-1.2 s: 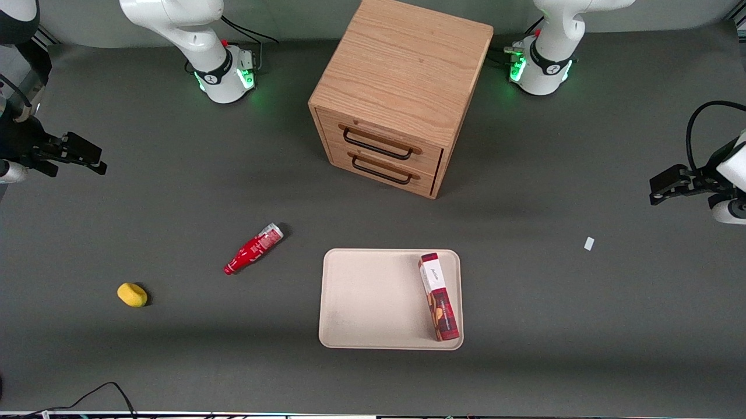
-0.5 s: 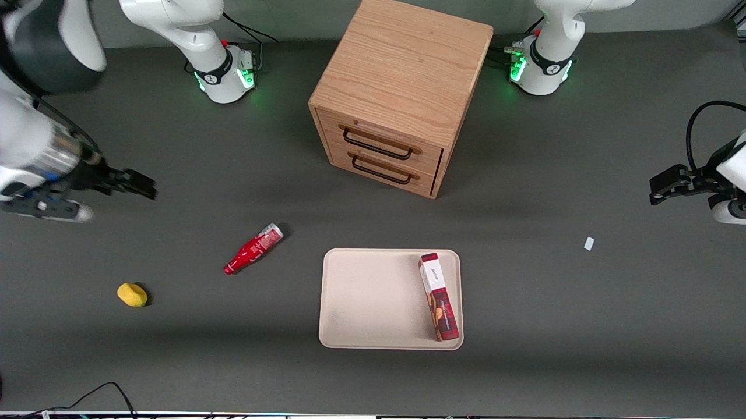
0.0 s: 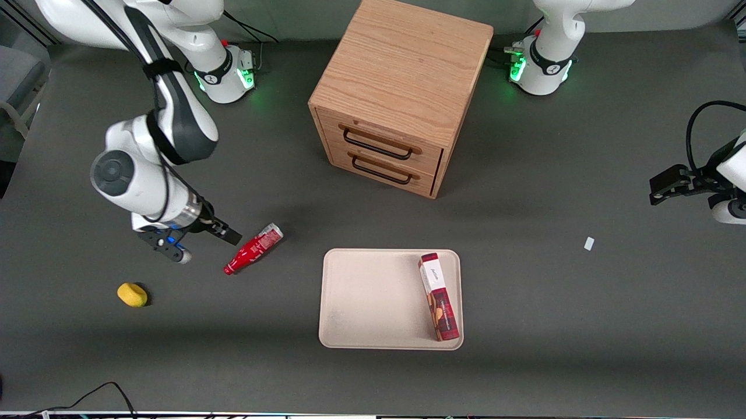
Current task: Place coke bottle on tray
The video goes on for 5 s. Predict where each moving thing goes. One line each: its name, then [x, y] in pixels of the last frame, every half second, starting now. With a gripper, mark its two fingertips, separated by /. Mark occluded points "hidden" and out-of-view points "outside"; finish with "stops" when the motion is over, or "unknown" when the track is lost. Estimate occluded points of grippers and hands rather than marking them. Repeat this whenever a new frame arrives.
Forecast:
red coke bottle: [254, 249] [254, 249] [254, 249] [254, 251] [242, 271] [268, 294] [312, 299] [342, 292] stops
gripper: [211, 222]/[238, 239] [239, 230]/[258, 250] [251, 235]/[268, 254] [255, 243]/[266, 254] [243, 259]/[258, 270] [257, 285]/[275, 290] [318, 291]/[336, 291] [334, 286]/[351, 284] [327, 290]/[352, 287] [284, 298]/[317, 297] [190, 266]/[230, 269]

